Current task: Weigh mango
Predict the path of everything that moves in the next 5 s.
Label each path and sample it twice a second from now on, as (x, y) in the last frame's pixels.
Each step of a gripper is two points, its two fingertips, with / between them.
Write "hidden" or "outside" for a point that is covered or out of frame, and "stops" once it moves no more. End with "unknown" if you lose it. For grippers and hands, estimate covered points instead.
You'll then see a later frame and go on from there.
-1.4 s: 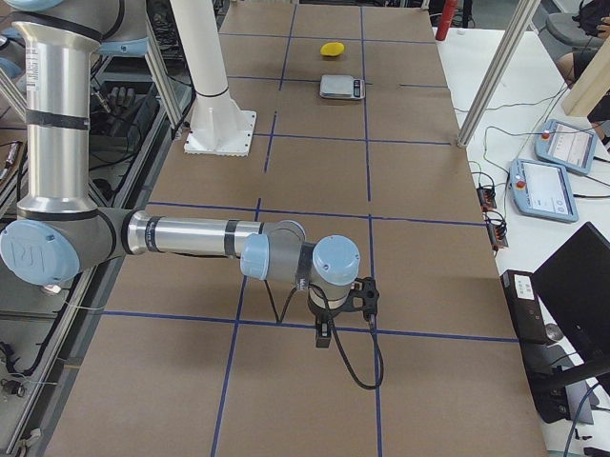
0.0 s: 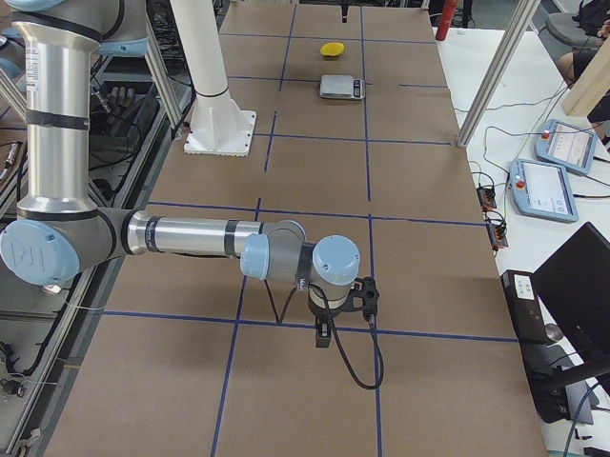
yellow mango: (332, 49) (332, 49) (333, 48) (333, 46) (334, 44) (337, 54) (339, 65) (341, 75) stops
right gripper: (344, 23)/(344, 17) (340, 41)/(340, 35) (338, 45)/(338, 39) (336, 46)/(336, 41) (335, 48)/(335, 43) (336, 59)/(337, 53) (338, 71)/(339, 64) (341, 79)/(342, 73) (346, 67)/(347, 60) (351, 55)/(351, 48) (354, 21)/(354, 15)

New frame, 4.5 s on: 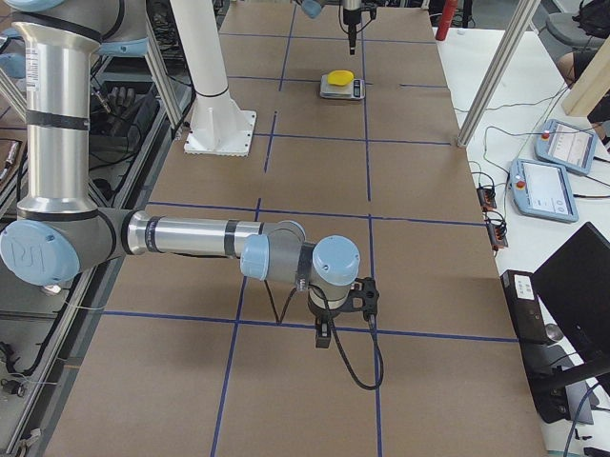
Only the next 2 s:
right gripper: (352, 54)/(352, 48) (354, 19)/(354, 13) outside outside outside

